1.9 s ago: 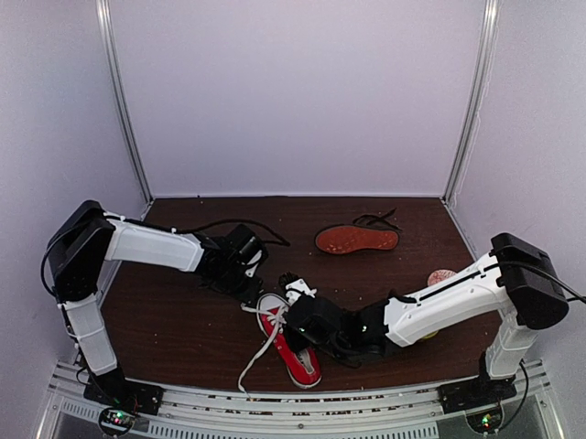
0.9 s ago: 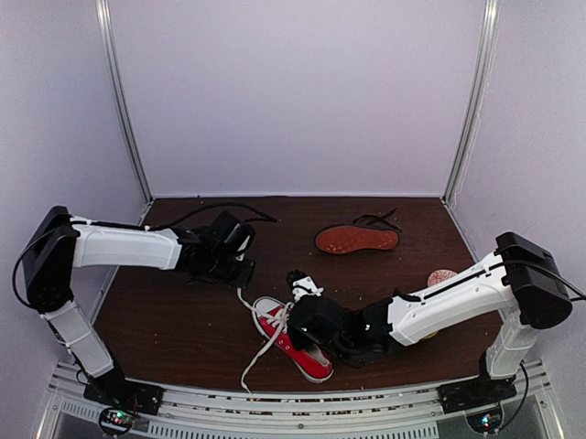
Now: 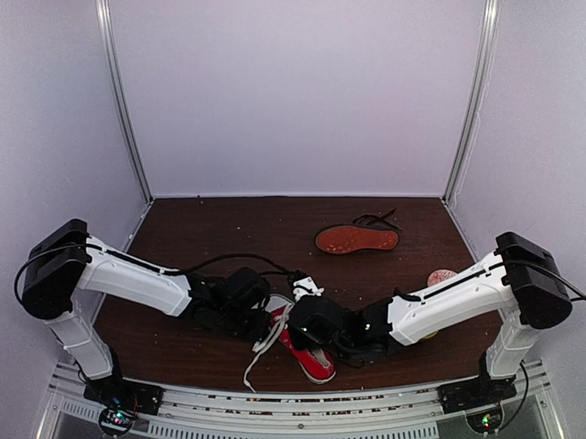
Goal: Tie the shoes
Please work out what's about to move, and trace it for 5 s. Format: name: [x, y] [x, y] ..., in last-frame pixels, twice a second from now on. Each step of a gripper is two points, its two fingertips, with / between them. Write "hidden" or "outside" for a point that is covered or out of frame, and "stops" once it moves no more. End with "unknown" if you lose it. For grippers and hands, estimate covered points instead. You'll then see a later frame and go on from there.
white shoelace: [274, 337] [283, 326] [281, 324] [282, 326] [287, 330] [289, 331] [290, 330] [293, 328] stops
left gripper: [260, 341]/[263, 339] [277, 313]/[279, 310] [268, 302]/[270, 298] [271, 308]/[272, 304] [288, 328]/[289, 325] [300, 332]/[301, 328] [301, 331]/[302, 326] [291, 324]/[293, 316] [297, 318]/[301, 310] stops
right gripper: [297, 348]/[304, 346] [304, 340]/[310, 339] [303, 338]/[310, 338] [305, 331]/[310, 330] [305, 321]/[307, 317] [297, 320]/[299, 313] [301, 317]/[304, 312] [322, 307]/[323, 303] [339, 304]/[339, 300] [340, 305]/[340, 301] [343, 308]/[343, 304]

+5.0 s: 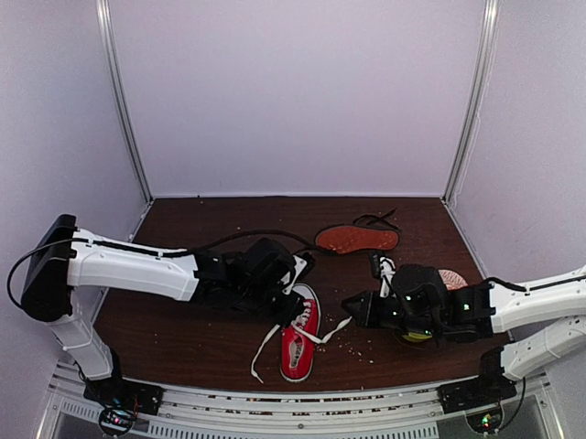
right gripper: [342, 305]/[342, 302] [365, 340]/[366, 335] [336, 341]/[336, 336] [308, 347]/[308, 342] [312, 346]/[312, 342] [318, 344]/[318, 340] [307, 344]/[307, 339] [303, 346]/[303, 341] [306, 342]/[306, 339] [304, 340]/[304, 336] [303, 337]/[303, 333]

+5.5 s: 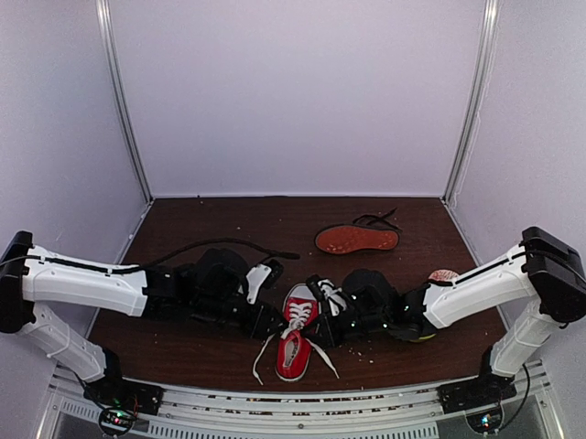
left gripper: [286, 327]/[288, 324] [288, 327]/[291, 323] [291, 327]/[294, 323] [290, 325]/[293, 320] [290, 319]/[294, 314] [293, 317]/[296, 312] [294, 316]/[298, 312] [293, 316]/[297, 311] [292, 315]/[295, 310] [289, 317]/[292, 310] [285, 323]/[288, 318]

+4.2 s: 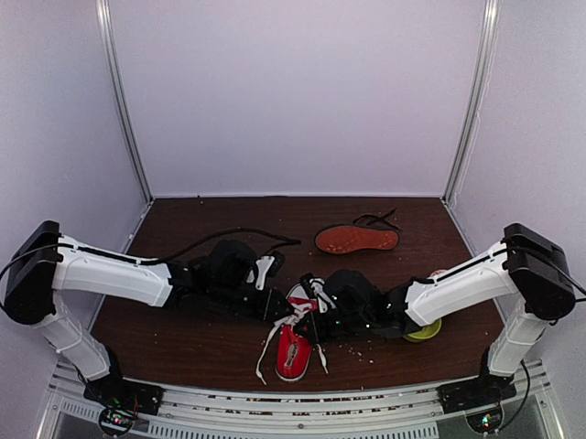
left gripper: [291, 315]/[294, 309] [287, 321]/[290, 315] [285, 324]/[288, 319] [284, 325]/[287, 319] [285, 323]/[288, 318] [288, 329]/[291, 325] [287, 346]/[290, 342] [283, 350]/[285, 346] [278, 348]/[281, 343] [277, 347]/[281, 341] [278, 339]/[281, 331]
right gripper: [293, 330]/[293, 327] [295, 330]/[295, 327] [296, 339]/[296, 335] [293, 347]/[293, 344] [289, 347]/[289, 343] [290, 342]/[290, 338] [295, 338]/[295, 334] [296, 336]/[296, 332] [293, 334]/[293, 330] stops

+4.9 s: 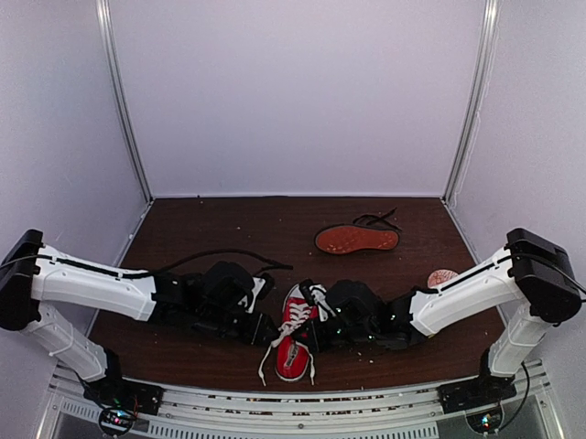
left gripper: [277, 340]/[280, 333] [284, 329]/[288, 322] [287, 324]/[293, 317] [287, 327]/[293, 321] [293, 324]/[298, 319] [296, 320]/[299, 315] [292, 318]/[296, 314] [292, 318]/[296, 314] [293, 318]/[296, 314] [291, 319]/[294, 314] [287, 321]/[291, 316]
right gripper: [291, 337]/[291, 333] [293, 338]/[293, 334] [294, 338]/[294, 335] [295, 338]/[295, 335] [296, 338]/[296, 335] [299, 335]/[299, 332] [302, 330]/[302, 326] [298, 330]/[298, 326] [294, 330]/[294, 326] [292, 329]/[292, 326] [290, 327]/[290, 323]

